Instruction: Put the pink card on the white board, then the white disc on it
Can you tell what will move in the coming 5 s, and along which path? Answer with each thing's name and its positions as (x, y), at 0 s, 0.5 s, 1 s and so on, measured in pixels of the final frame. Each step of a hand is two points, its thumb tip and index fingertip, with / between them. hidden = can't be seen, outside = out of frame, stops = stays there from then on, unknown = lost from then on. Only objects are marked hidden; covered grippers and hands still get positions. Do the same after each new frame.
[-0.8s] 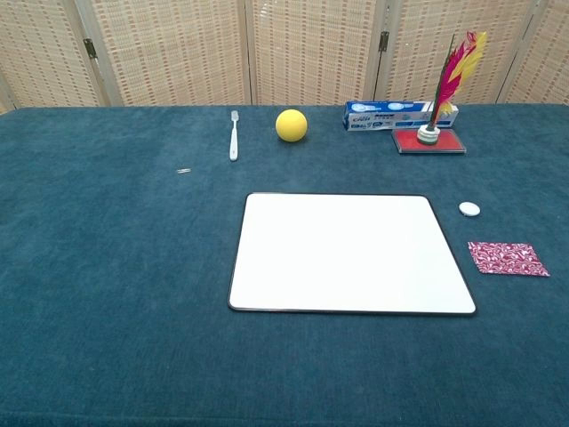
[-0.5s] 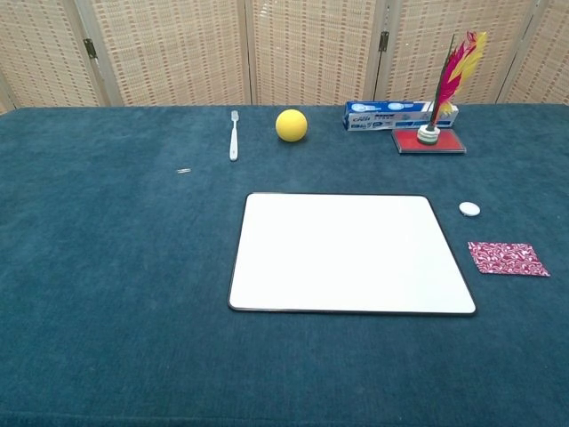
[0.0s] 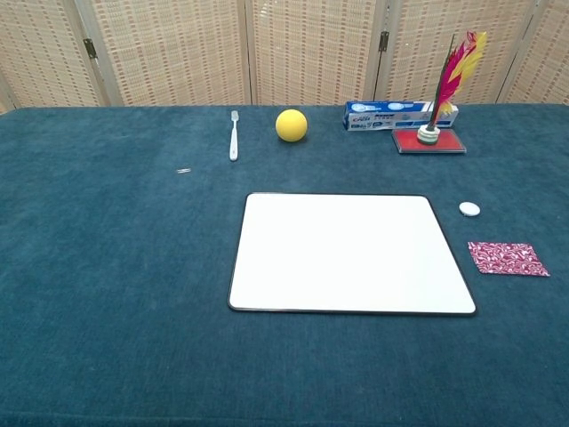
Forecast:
pink patterned card: (509, 259) (509, 259) (509, 259) (509, 259) (509, 259) (509, 259) (501, 255) (448, 237) (411, 228) (403, 233) (402, 237)
robot hand: outside (567, 222)/(533, 173) (555, 251)/(519, 199) (536, 271)/(504, 220) (529, 275)/(500, 228) (525, 277)/(498, 234) (519, 273)/(499, 240) (466, 251)/(452, 224) (430, 240)/(413, 213) (435, 233)/(404, 191) (472, 212)/(439, 167)

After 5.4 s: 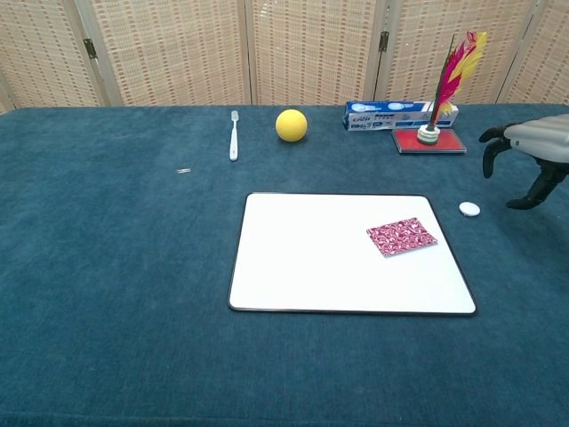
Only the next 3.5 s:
small white disc: (469, 209) (469, 209) (469, 209) (464, 205) (444, 202) (409, 221) (407, 228) (405, 231)
robot hand: (509, 205)/(487, 175) (489, 216)/(471, 190) (476, 217)/(463, 197) (465, 215)/(456, 198) (446, 213)/(437, 194) (411, 232)/(400, 212) (417, 231)/(400, 207) (439, 209)/(410, 172)

